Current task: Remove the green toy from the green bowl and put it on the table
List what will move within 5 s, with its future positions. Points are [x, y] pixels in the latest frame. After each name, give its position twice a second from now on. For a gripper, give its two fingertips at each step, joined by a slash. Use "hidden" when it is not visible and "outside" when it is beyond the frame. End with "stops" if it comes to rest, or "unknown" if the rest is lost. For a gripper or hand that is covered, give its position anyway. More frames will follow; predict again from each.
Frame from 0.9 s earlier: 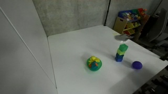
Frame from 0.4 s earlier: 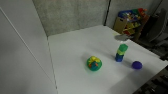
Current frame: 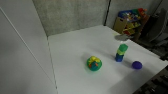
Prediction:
gripper: outside [154, 41]/[150, 43] [136, 42]/[132, 44] [122, 45]/[117, 48] [111, 49]/[105, 51] [104, 52]/[97, 54] [102, 57]/[94, 59] [98, 61]/[91, 64] [97, 61]/[90, 65] [98, 64]/[91, 68] [97, 63]/[93, 65]

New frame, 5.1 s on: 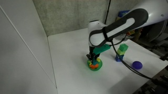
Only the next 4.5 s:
teal green toy: [95, 62] [98, 52] [103, 50] [106, 52] [110, 58] stops
gripper: [96, 61]/[93, 62] [98, 51]/[95, 52] [105, 48]/[103, 49] [108, 52]/[105, 52] [109, 49]/[102, 51] [110, 44]/[103, 45] [115, 38]/[106, 40] [123, 36]/[114, 39] [131, 28]/[122, 30] [143, 18]/[133, 20]

